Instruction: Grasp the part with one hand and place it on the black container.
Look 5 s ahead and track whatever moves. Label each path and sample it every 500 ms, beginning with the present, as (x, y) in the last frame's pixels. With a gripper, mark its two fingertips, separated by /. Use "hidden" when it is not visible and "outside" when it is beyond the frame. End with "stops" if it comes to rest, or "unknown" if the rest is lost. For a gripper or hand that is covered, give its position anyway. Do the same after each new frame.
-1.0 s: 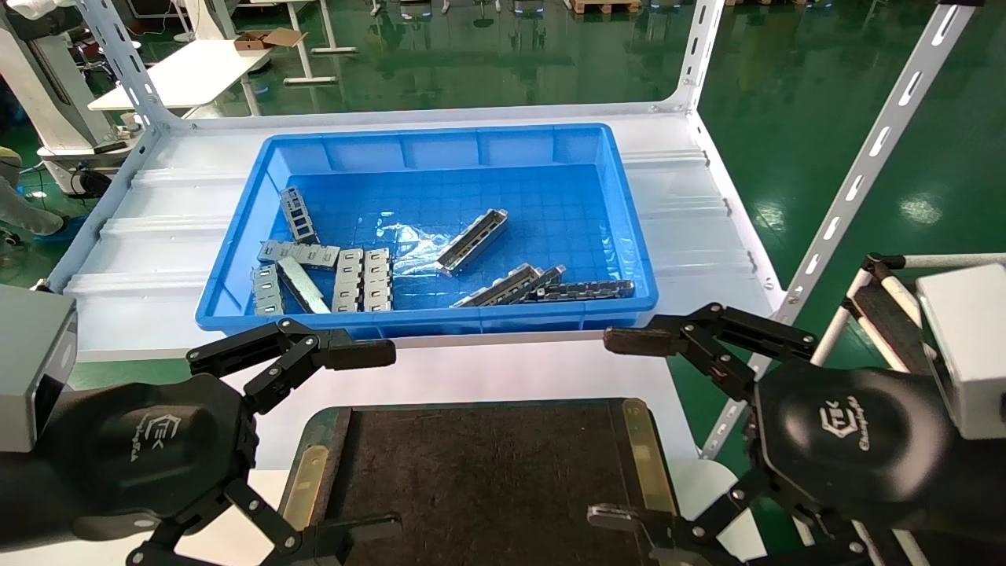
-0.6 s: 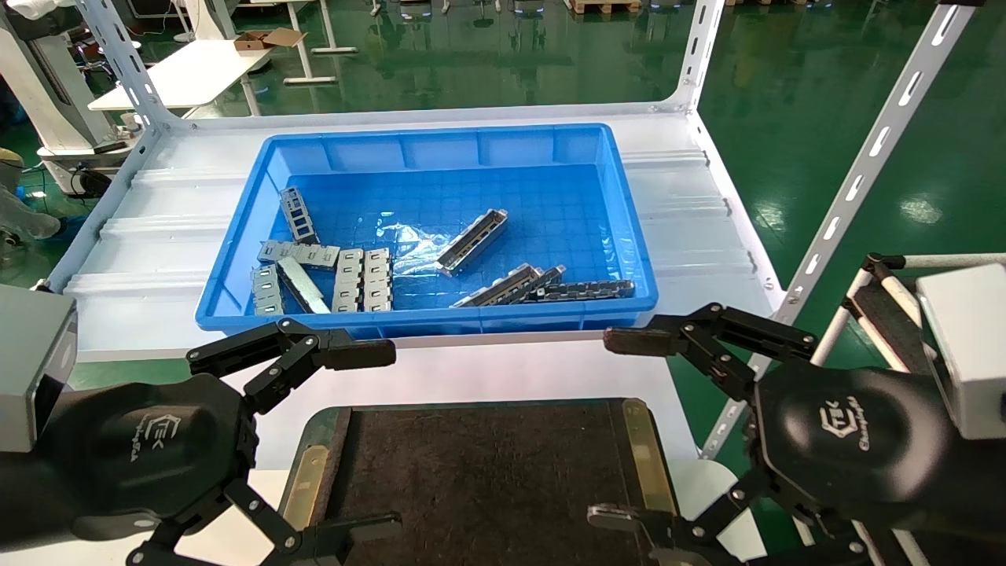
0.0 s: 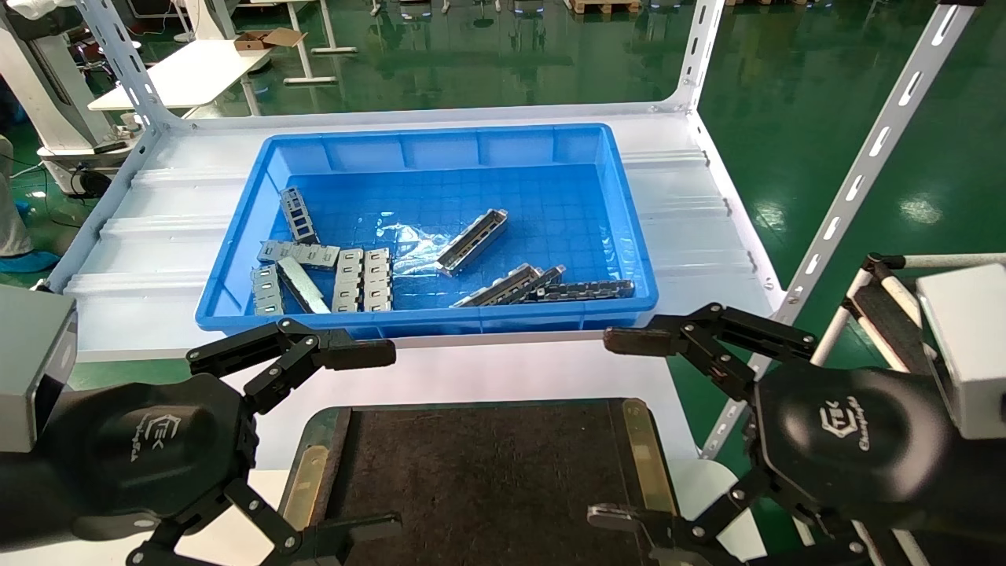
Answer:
gray metal slotted part: (473, 241) (473, 241) (473, 241) (473, 241) (473, 241) (473, 241) (473, 241) (474, 236) (481, 217) (504, 211) (516, 274)
robot's left gripper: (384, 501)/(381, 366) (392, 457)/(380, 339) (432, 345)/(402, 271) (463, 249)/(424, 199) (477, 243)/(436, 205) (485, 249)/(444, 215) (478, 256)/(445, 229) (470, 251)/(453, 237) (473, 223)/(462, 213) (489, 223)/(480, 211) (498, 308)/(491, 292)
robot's right gripper: (655, 500)/(657, 363) (655, 500)/(657, 363) (655, 500)/(657, 363) (655, 500)/(657, 363) (655, 500)/(657, 363) (654, 497)/(655, 364) (642, 478)/(645, 376) (630, 447)/(632, 398) (628, 427)/(628, 416) stops

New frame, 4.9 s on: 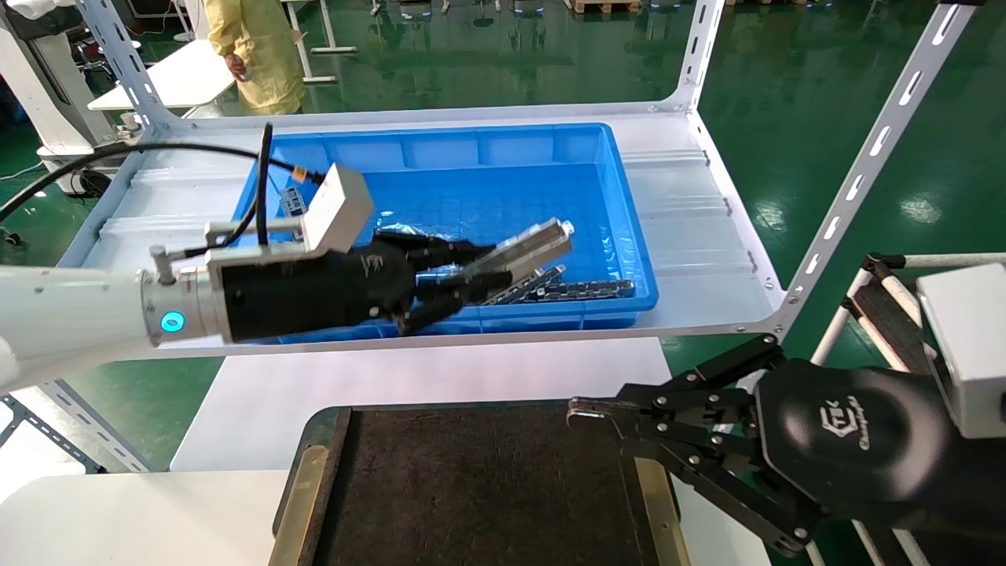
gray metal slotted part: (516, 256) (516, 344) (516, 432) (520, 467) (514, 443) (503, 445) (504, 449) stops
robot's left gripper: (496, 282)/(489, 267) (500, 421)/(493, 405) (494, 499)/(484, 488) (516, 480)/(504, 475) (515, 456)/(503, 453) (503, 454)/(491, 453) (501, 458)/(489, 457) (510, 457)/(491, 456) (519, 454)/(483, 445) (511, 471)/(466, 443) (485, 507)/(444, 464)
robot's right gripper: (628, 425)/(628, 418) (628, 425)/(628, 418) (628, 425)/(628, 418) (628, 425)/(628, 418) (628, 425)/(628, 418) (628, 425)/(628, 418) (628, 425)/(628, 418) (628, 432)/(629, 411) (633, 457)/(636, 390) (648, 488)/(650, 369) (655, 499)/(656, 363)

